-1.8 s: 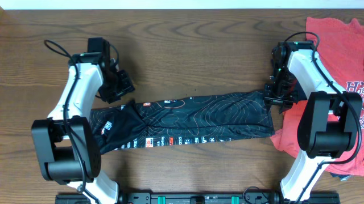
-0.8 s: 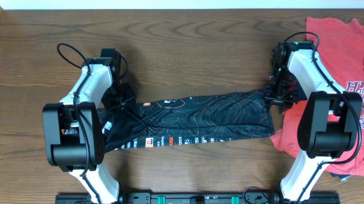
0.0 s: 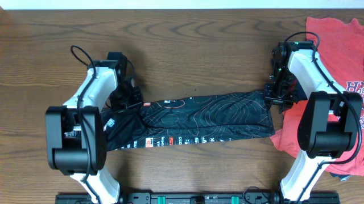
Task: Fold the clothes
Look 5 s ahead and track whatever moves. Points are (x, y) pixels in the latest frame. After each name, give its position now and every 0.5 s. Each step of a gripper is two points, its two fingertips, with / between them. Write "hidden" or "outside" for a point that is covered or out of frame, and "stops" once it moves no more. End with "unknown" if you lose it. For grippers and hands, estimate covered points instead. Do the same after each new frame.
robot's left gripper: (139, 113)/(139, 113) (148, 119)/(158, 118) (156, 114)/(158, 114) (151, 116)/(157, 116) (144, 112)/(152, 112) (146, 108)/(153, 109) (144, 105)/(151, 106) (143, 112)/(150, 112) (148, 115)/(149, 115) (158, 115)/(168, 117) (141, 98)/(154, 99)

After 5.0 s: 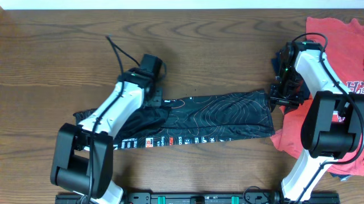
black printed jersey: (175, 122) (175, 122) (175, 122) (175, 122) (175, 122) (175, 122) (175, 122) (177, 121) (188, 117) (176, 120) (168, 122)
robot's left gripper: (141, 98)/(154, 99) (140, 103)/(149, 104) (142, 108)/(143, 108) (139, 112)/(146, 111) (138, 118)/(148, 117) (123, 100)/(139, 97) (120, 103)/(136, 99) (120, 105)/(136, 101) (116, 108)/(133, 104) stops
robot's right gripper: (273, 111)/(284, 113) (273, 112)/(284, 114) (273, 112)/(284, 114) (273, 111)/(284, 114) (272, 111)/(285, 114) (259, 109)/(274, 111) (257, 122)/(259, 122) (266, 112)/(266, 112) (267, 99)/(267, 99) (212, 106)/(212, 106) (194, 111)/(201, 108)

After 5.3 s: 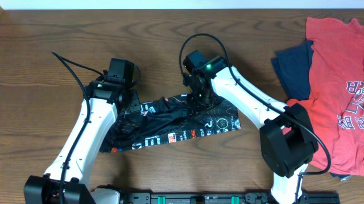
black printed jersey: (168, 122) (168, 122) (168, 122) (168, 122) (168, 122) (168, 120) (168, 120) (168, 120) (168, 120) (168, 120) (158, 118)
robot's left gripper: (116, 109)/(132, 105) (116, 109)/(132, 105) (116, 109)/(132, 105) (116, 109)/(132, 105) (116, 109)/(132, 105) (116, 109)/(132, 105) (116, 109)/(132, 105) (114, 110)/(134, 106) (106, 123)/(131, 117) (119, 134)/(136, 129) (116, 127)/(120, 126)
robot's right gripper: (193, 113)/(205, 108) (200, 110)/(214, 106) (199, 101)/(199, 101) (187, 112)/(195, 109) (186, 122)/(198, 116) (200, 125)/(200, 125) (195, 126)/(195, 126) (194, 130)/(205, 122) (220, 105)/(239, 101) stops

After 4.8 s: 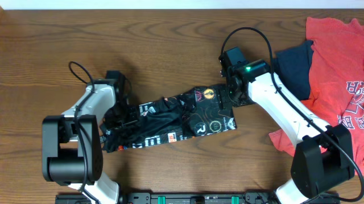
black printed jersey: (168, 120) (145, 117) (139, 117) (139, 117) (139, 117) (139, 118) (128, 117) (148, 117) (164, 117) (165, 118) (171, 118)
robot's left gripper: (127, 130)/(131, 129) (92, 126)/(108, 119) (61, 122)/(84, 111) (66, 122)/(88, 112) (74, 128)/(95, 119) (90, 123)/(91, 123) (77, 112)/(77, 112) (136, 103)/(136, 103) (165, 106)/(166, 106) (159, 114)/(160, 114) (170, 108)/(170, 108)
robot's right gripper: (222, 104)/(241, 101) (222, 104)/(241, 100) (223, 105)/(242, 102) (223, 105)/(242, 101) (224, 105)/(243, 102) (224, 105)/(243, 102) (233, 100)/(253, 98) (236, 99)/(256, 98) stops

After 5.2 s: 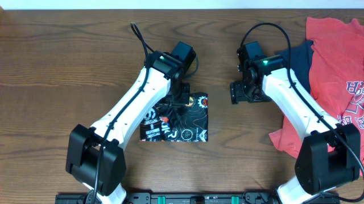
black printed jersey: (175, 117) (177, 117) (177, 117) (177, 117) (178, 117) (180, 117) (181, 118) (183, 120) (185, 117) (187, 115) (184, 111)
robot's left gripper: (174, 104)/(176, 104) (194, 106)/(203, 107) (141, 85)/(155, 81) (131, 89)/(146, 85) (131, 91)/(146, 86) (131, 88)/(148, 83) (146, 92)/(163, 91) (143, 118)/(160, 117) (155, 104)/(174, 100) (163, 95)/(183, 93) (190, 101)/(191, 101)
robot's right gripper: (235, 99)/(256, 98) (235, 99)/(257, 98) (199, 103)/(218, 97) (174, 114)/(187, 106) (212, 121)/(212, 121) (218, 118)/(226, 117) (197, 121)/(205, 119) (207, 133)/(216, 131) (217, 101)/(229, 100) (221, 111)/(234, 109) (221, 111)/(234, 109)

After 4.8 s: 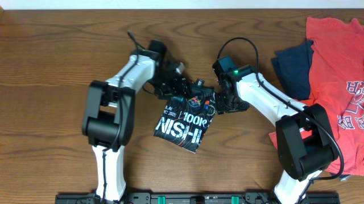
black printed jersey: (187, 115) (181, 104) (107, 97) (91, 95) (90, 94) stops
robot's left gripper: (180, 99)/(192, 99) (170, 90)/(170, 90) (77, 87)/(79, 85) (52, 98)/(65, 77) (67, 76)/(89, 62) (63, 80)/(84, 67) (68, 79)/(82, 70) (76, 77)/(78, 76) (75, 68)/(75, 67) (71, 68)/(85, 57) (88, 79)/(104, 69)

